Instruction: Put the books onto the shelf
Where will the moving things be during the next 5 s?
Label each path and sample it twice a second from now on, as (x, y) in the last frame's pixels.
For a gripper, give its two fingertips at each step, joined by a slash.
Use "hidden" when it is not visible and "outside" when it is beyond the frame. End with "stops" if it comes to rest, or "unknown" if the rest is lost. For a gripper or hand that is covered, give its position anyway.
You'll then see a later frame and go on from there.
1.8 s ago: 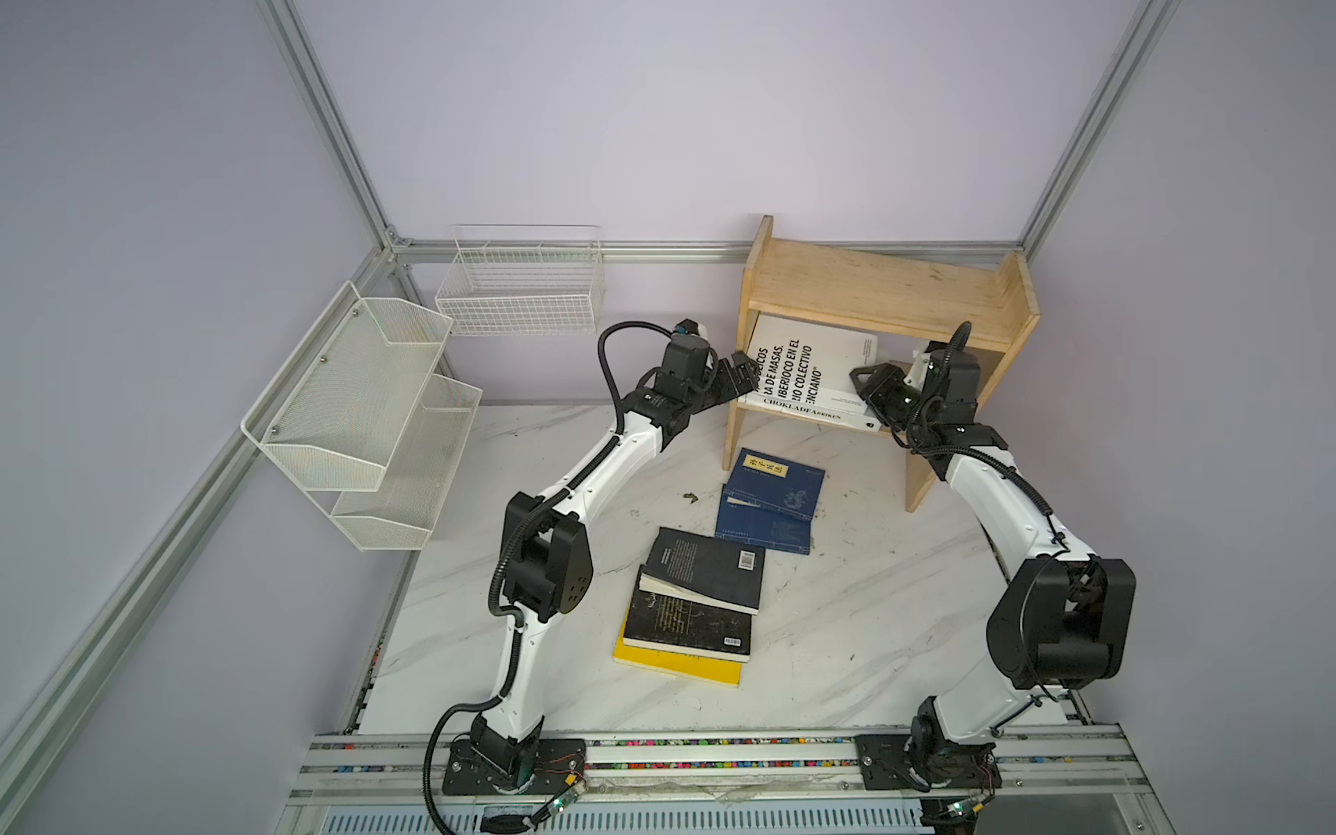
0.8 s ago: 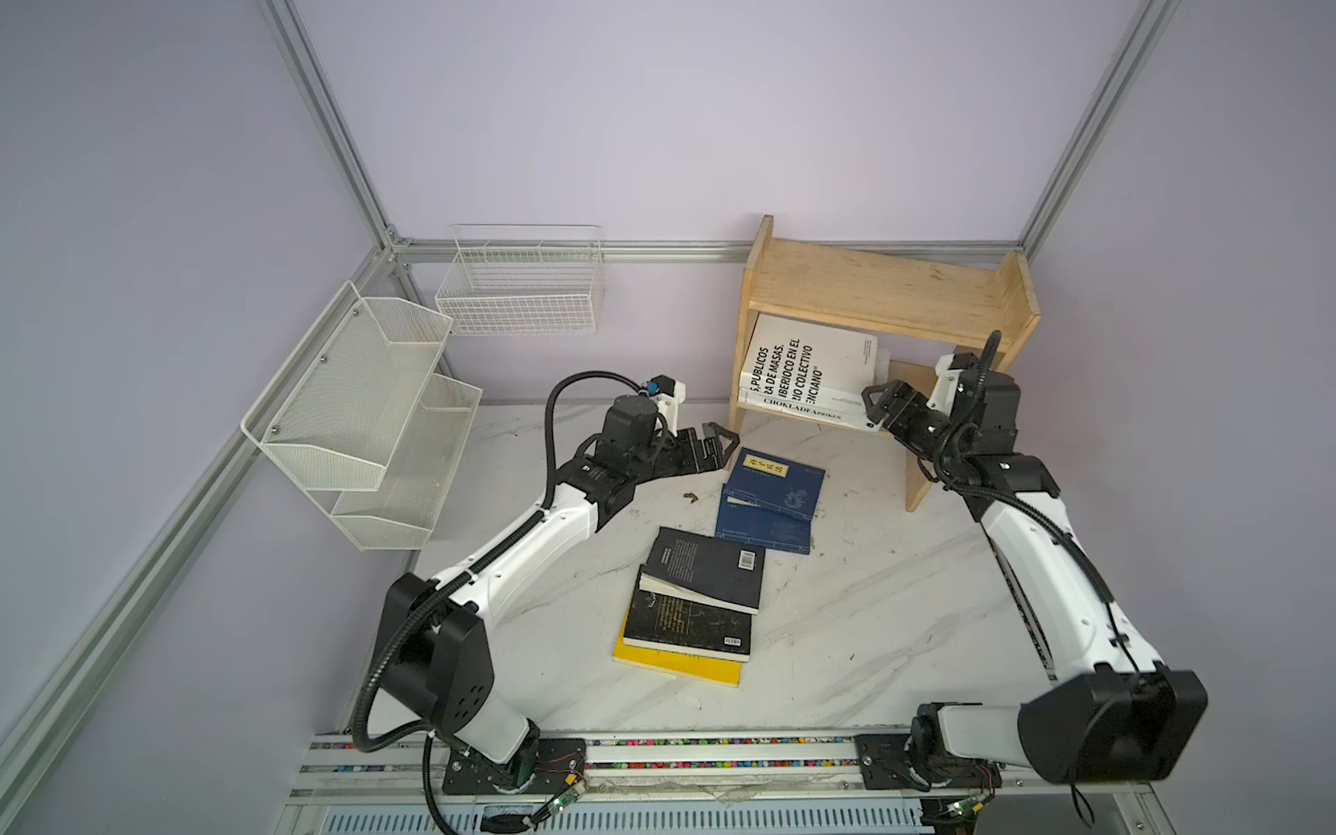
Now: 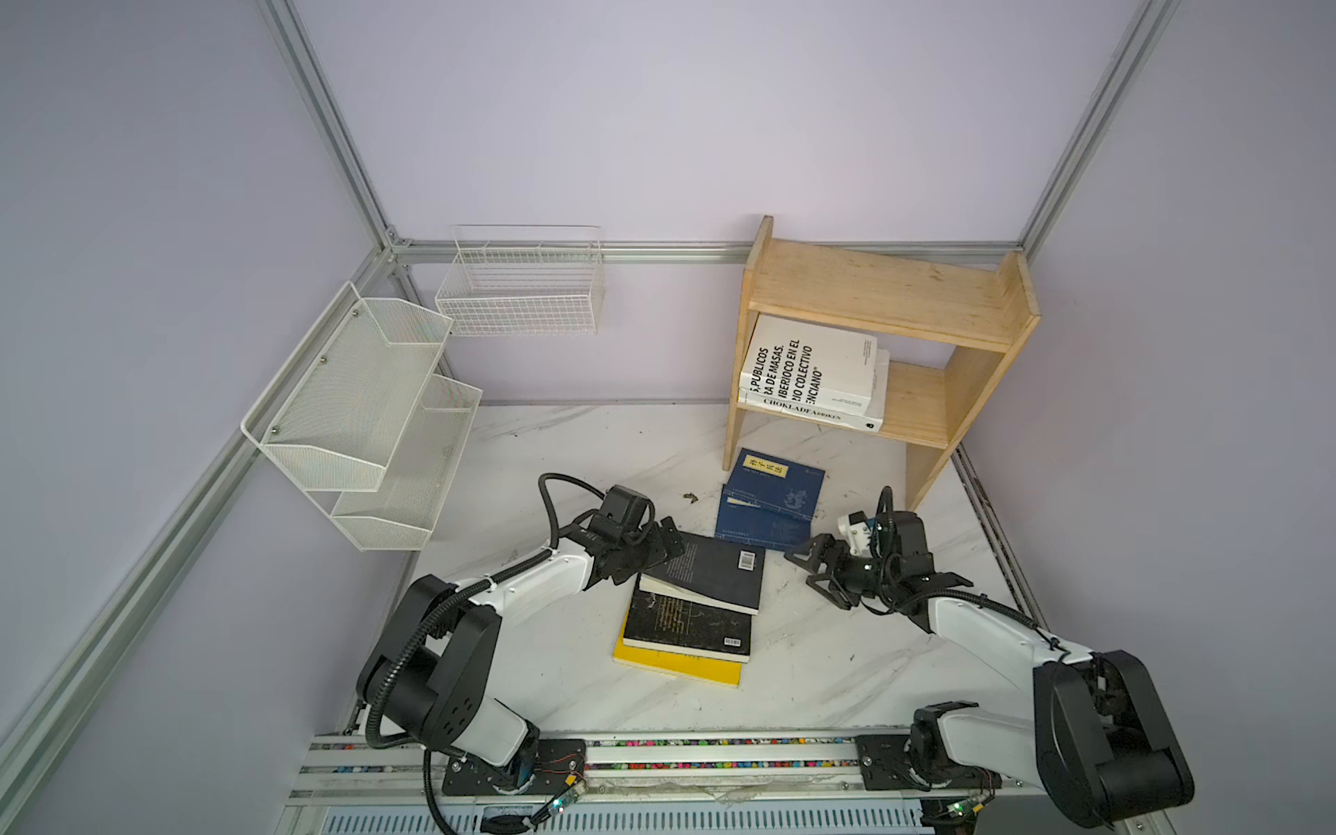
dark wolf-cover book: (704, 568) (706, 568) (737, 537) (768, 507) (748, 509) (735, 521) (732, 519) (711, 486) (684, 426) (670, 376) (678, 368)
robot's left gripper: (640, 563)/(682, 542) (649, 566)/(692, 547) (671, 565)/(714, 550) (684, 519)/(720, 491) (698, 504)/(705, 454) (706, 510)/(711, 472) (708, 517)/(709, 512) (692, 486)/(693, 481) (645, 398)/(646, 394) (638, 362)/(639, 359) (648, 356)/(650, 353)
robot's right gripper: (788, 554)/(808, 579) (766, 565)/(782, 587) (751, 570)/(759, 581) (790, 495)/(795, 497) (763, 495)/(770, 491) (728, 519)/(734, 511) (729, 535)/(736, 519) (718, 523)/(760, 487) (744, 430)/(775, 430) (723, 438)/(720, 451) (702, 433)/(695, 446)

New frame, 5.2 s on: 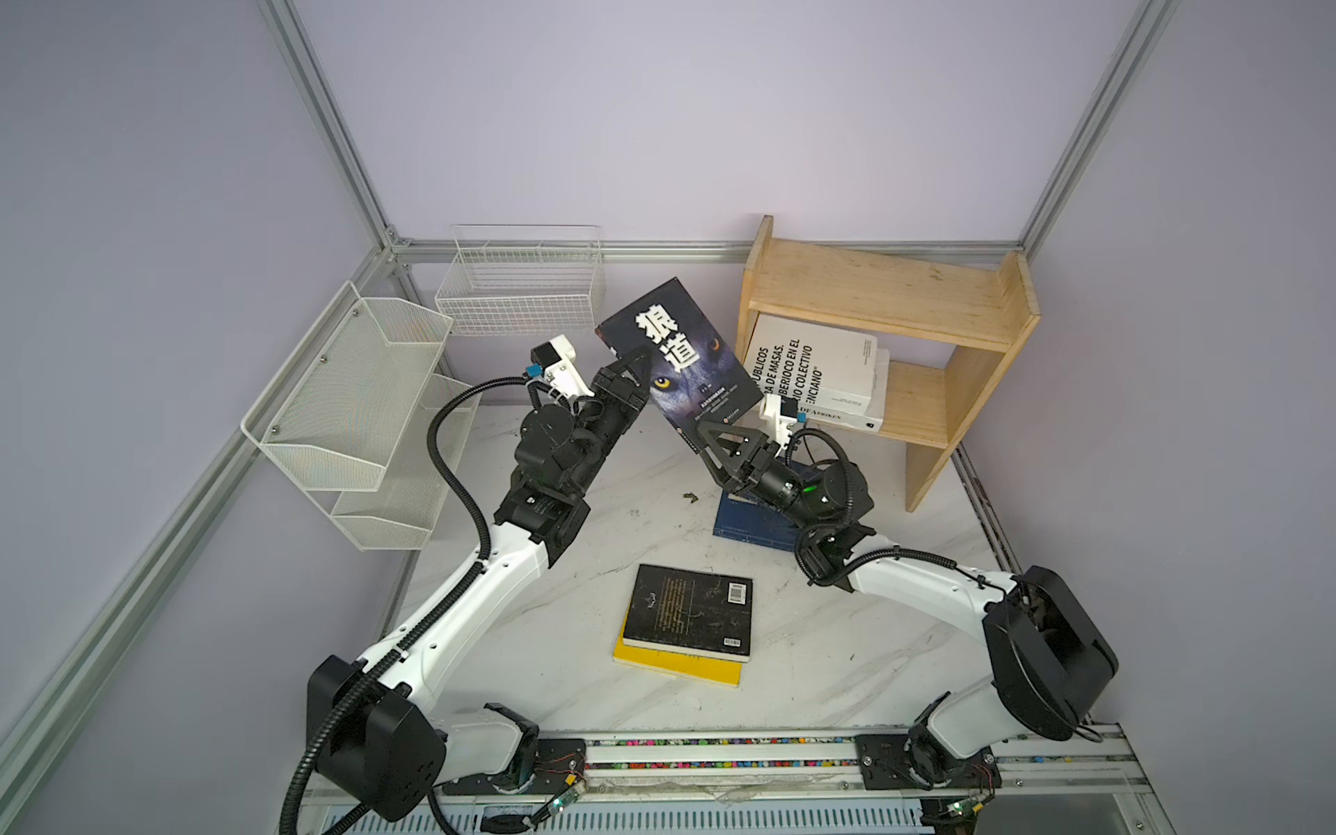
dark wolf-cover book: (681, 365) (685, 355) (754, 378) (807, 393) (813, 378) (818, 365) (818, 360) (820, 357) stops
robot's left gripper: (648, 354)/(649, 351) (649, 350)/(651, 346) (629, 368)/(644, 346) (602, 376)/(623, 353) (603, 378)/(626, 355) (655, 407)/(696, 393) (692, 378)/(733, 371) (713, 371)/(752, 362) (709, 372)/(747, 357) stops
robot's right gripper: (699, 427)/(692, 437) (702, 415)/(699, 417) (770, 419)/(769, 423) (833, 434)/(832, 438) (840, 413)/(839, 417) (838, 391)/(838, 395) (843, 386)/(842, 390) (842, 379)/(842, 383) (844, 377)/(844, 381) (850, 369)/(851, 382) (871, 356)/(873, 370)

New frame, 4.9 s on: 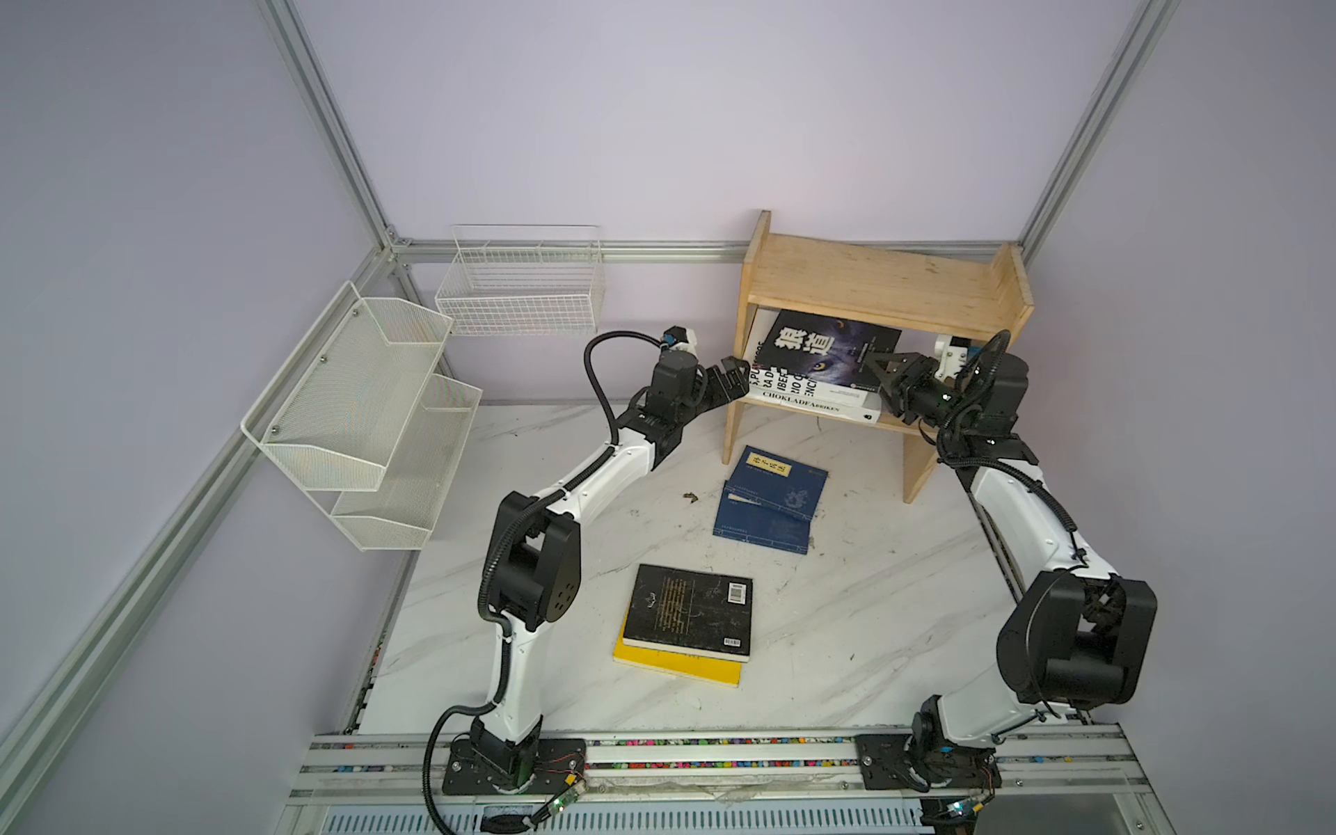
robot's right gripper: (869, 357)/(871, 372) (869, 361)/(870, 366) (858, 355)/(859, 360) (854, 353)/(854, 358) (854, 353)/(854, 358) (854, 358)/(856, 367) (863, 350)/(870, 364) (856, 370)/(877, 385) (852, 365)/(877, 370) (840, 381)/(867, 383) (839, 378)/(861, 378)

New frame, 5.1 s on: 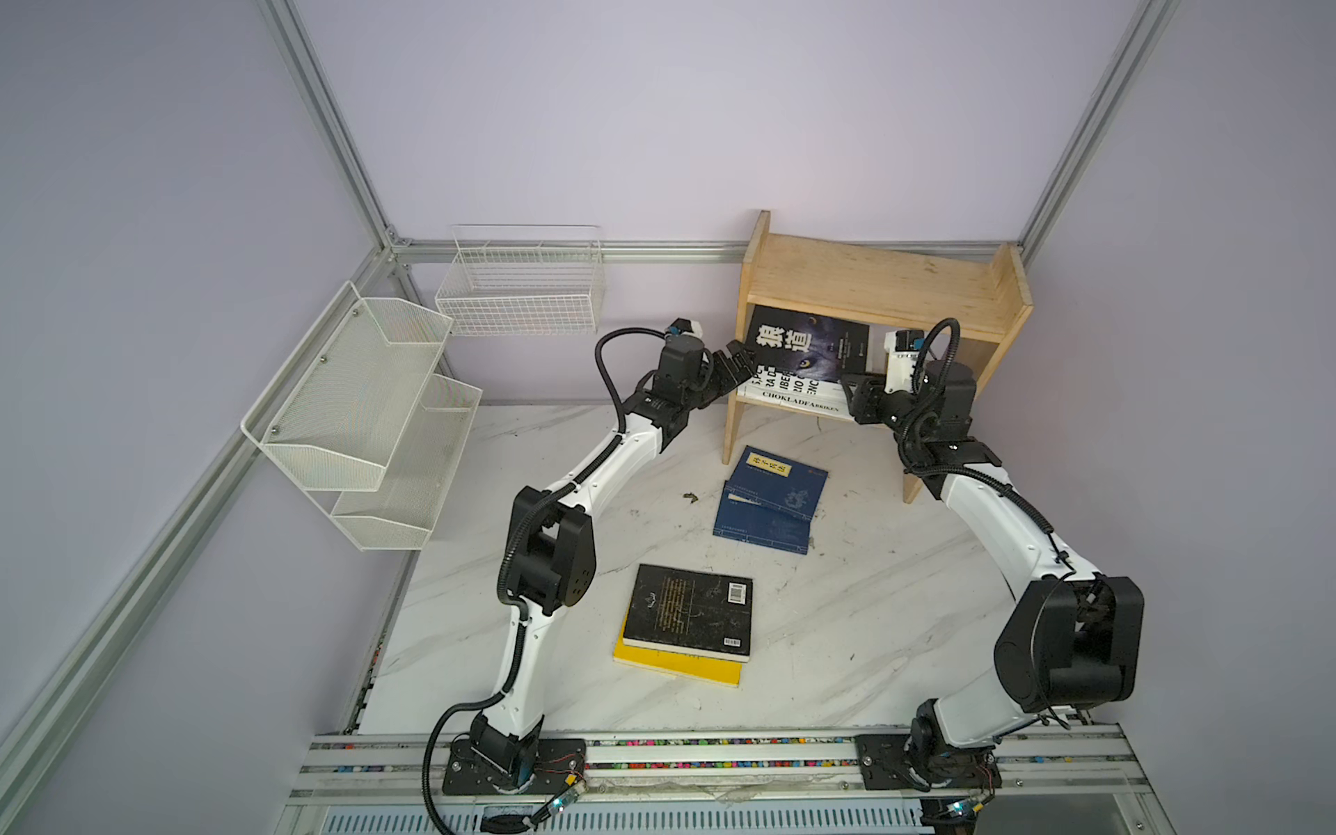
robot's right gripper: (841, 378)/(861, 377) (838, 383)/(866, 381) (840, 385)/(871, 383) (838, 388)/(865, 388) (862, 377)/(902, 381) (846, 381)/(884, 381) (831, 386)/(863, 384) stops

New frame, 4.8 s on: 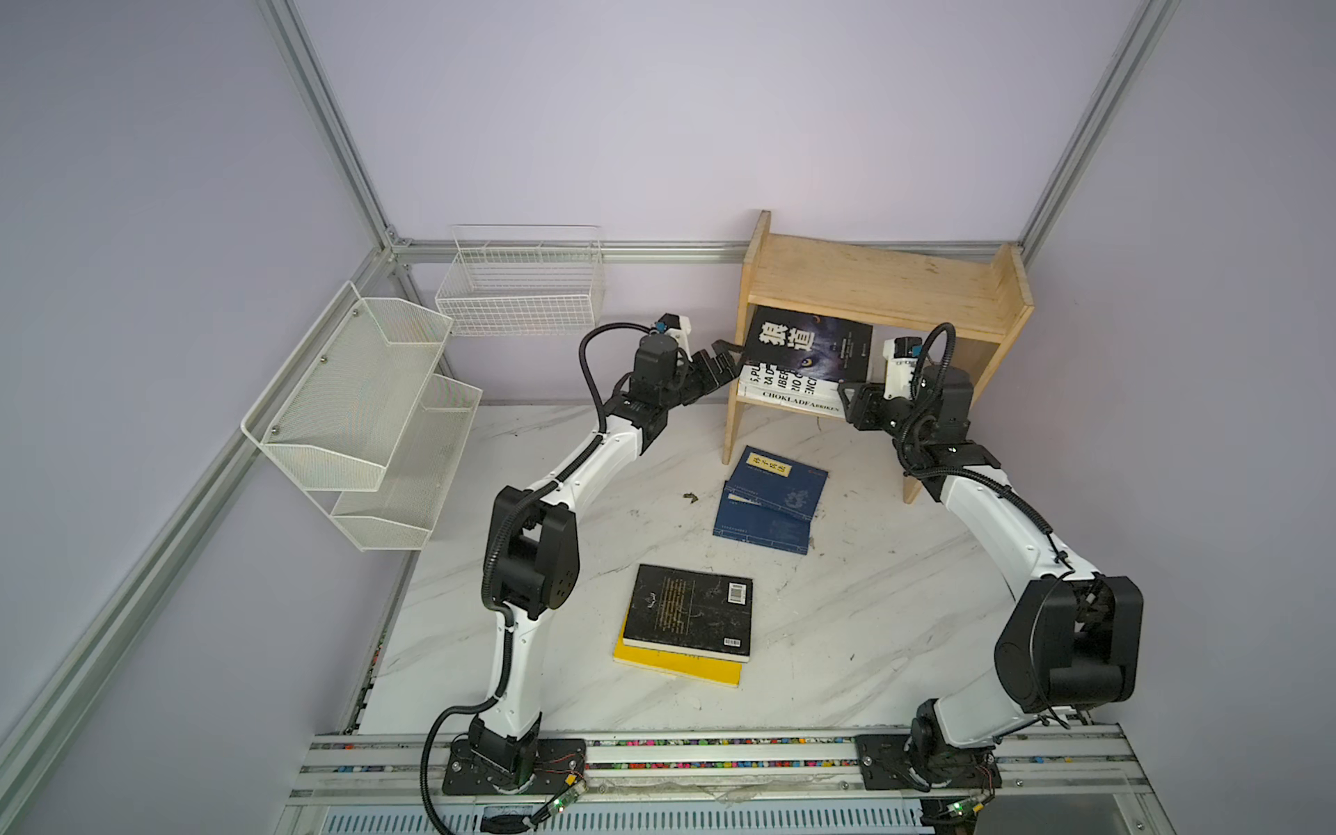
robot's left gripper: (714, 371)/(746, 351) (707, 377)/(745, 365) (711, 392)/(749, 382) (714, 383)/(749, 371) (718, 381)/(747, 367) (717, 382)/(747, 364) (696, 407)/(734, 389) (637, 524)/(679, 503) (623, 598)/(668, 573) (627, 618)/(672, 591) (638, 625)/(684, 600)
robot's right gripper: (839, 386)/(863, 386) (839, 386)/(864, 386) (839, 386)/(864, 386) (839, 386)/(864, 386) (839, 387)/(864, 387) (837, 387)/(865, 387) (850, 383)/(884, 384) (837, 464)/(864, 472) (782, 563)/(803, 575) (756, 591)/(776, 604) (734, 598)/(751, 608)

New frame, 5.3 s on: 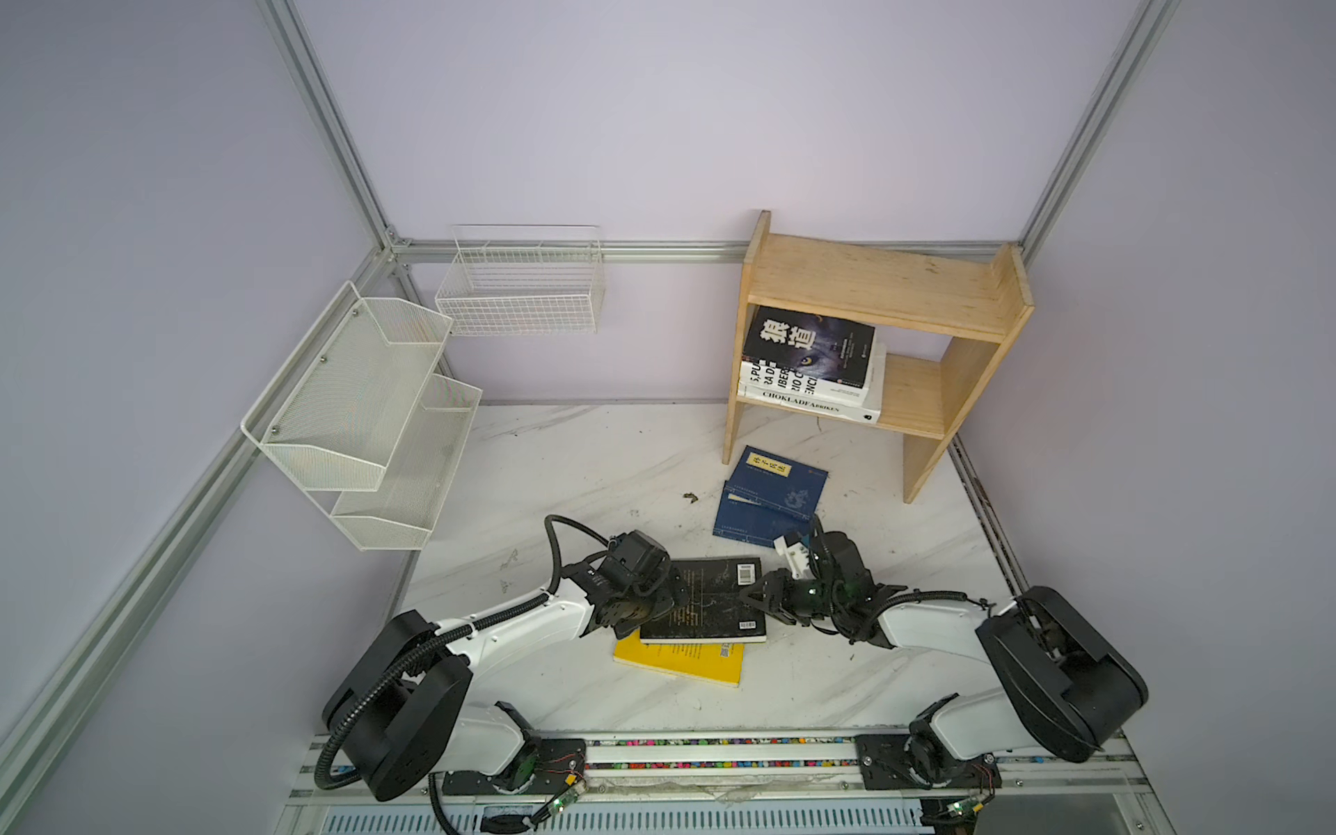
black antler-cover book: (701, 599) (739, 524) (762, 511) (745, 526) (725, 520) (703, 487) (669, 403) (670, 364) (687, 358) (695, 355) (749, 351)
robot's left gripper: (644, 619)/(689, 595) (657, 585)/(691, 549) (697, 525)/(703, 476) (706, 517)/(707, 476) (695, 513)/(696, 504) (680, 485)/(681, 479) (646, 389)/(648, 384) (643, 352)/(646, 349) (662, 347)/(665, 344) (665, 350)/(678, 334) (650, 341)/(662, 316)
robot's right gripper: (740, 596)/(749, 602) (769, 520)/(775, 519) (761, 511)/(768, 505) (725, 528)/(731, 520) (716, 536)/(721, 524) (700, 535)/(738, 506) (745, 427)/(780, 434) (695, 435)/(701, 447) (699, 422)/(696, 429) (715, 411)/(713, 413) (783, 400)/(781, 403)

